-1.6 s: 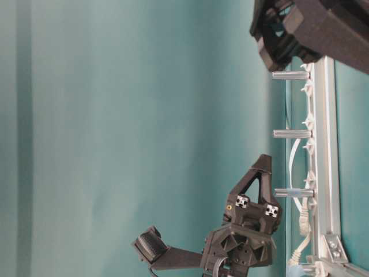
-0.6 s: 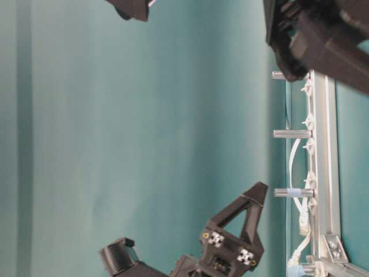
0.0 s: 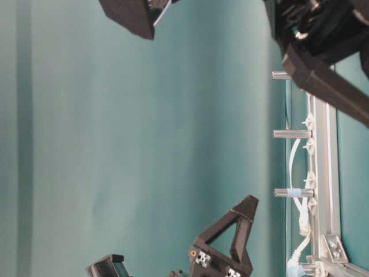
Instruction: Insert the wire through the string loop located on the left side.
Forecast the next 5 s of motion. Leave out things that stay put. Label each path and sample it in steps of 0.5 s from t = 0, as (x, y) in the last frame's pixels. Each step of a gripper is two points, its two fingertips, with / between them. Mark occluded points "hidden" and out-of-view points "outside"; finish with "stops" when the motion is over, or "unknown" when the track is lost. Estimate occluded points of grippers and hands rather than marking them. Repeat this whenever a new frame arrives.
left gripper: (255, 197)/(252, 196) (261, 202)/(258, 202) (268, 208)/(264, 207) (273, 212)/(267, 210) (274, 212)/(267, 211) (274, 212)/(266, 212) (275, 212)/(265, 213) (277, 212)/(266, 213) (277, 212)/(266, 214) (276, 213)/(265, 214) (275, 215)/(264, 215)

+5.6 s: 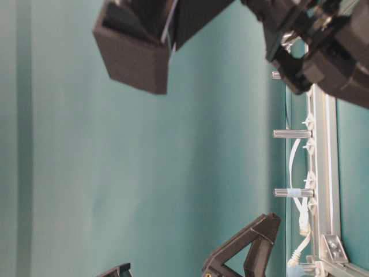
left gripper: (278, 216)/(266, 216) (280, 218)/(268, 218) (283, 219)/(270, 219) (284, 227)/(271, 225) (284, 238)/(272, 235) (285, 249)/(273, 244) outside outside outside outside outside

